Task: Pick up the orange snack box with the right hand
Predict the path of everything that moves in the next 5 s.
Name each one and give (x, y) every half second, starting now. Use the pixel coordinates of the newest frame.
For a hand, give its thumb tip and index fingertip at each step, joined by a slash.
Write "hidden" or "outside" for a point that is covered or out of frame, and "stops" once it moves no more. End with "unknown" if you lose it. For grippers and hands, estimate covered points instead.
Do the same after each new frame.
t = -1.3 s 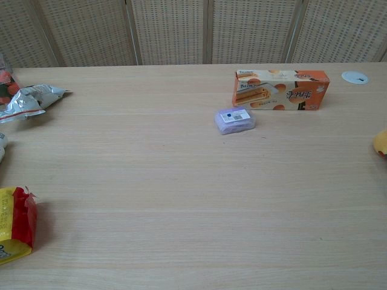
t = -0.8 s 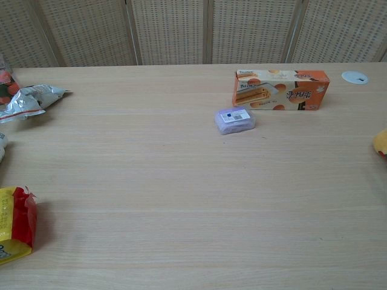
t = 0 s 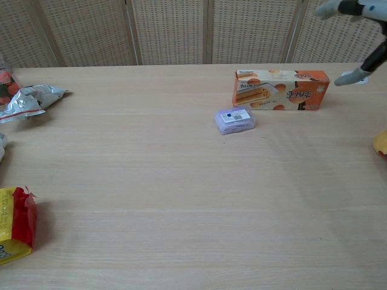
orange snack box: (281, 90) (281, 90) (281, 90) (281, 90) (281, 90) (278, 92) (278, 101) (284, 114) stops
small purple plastic case: (235, 120) (235, 120) (235, 120) (235, 120) (235, 120) (235, 120) (236, 128) (236, 135) stops
five-fingered robot hand: (336, 83)/(315, 14) (290, 91)/(270, 39) (287, 113)/(267, 72) (298, 112)/(274, 68) (306, 109)/(281, 63) (296, 116)/(275, 73) (299, 136)/(274, 91) (317, 146)/(288, 93) (303, 127)/(280, 82) (286, 123)/(273, 86) (279, 124)/(271, 91)

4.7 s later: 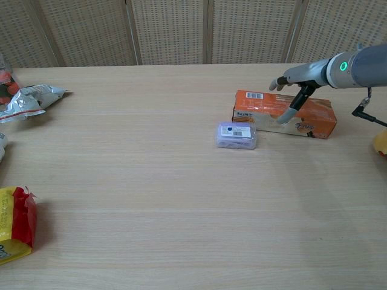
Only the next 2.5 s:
orange snack box: (284, 114) (284, 114) (288, 118) (286, 94) (283, 44) (283, 5)
five-fingered robot hand: (278, 122)/(270, 89) (279, 126)/(272, 92) (291, 129)/(276, 97) (289, 108)/(278, 71) (287, 59)/(277, 27) (288, 19)/(277, 0)

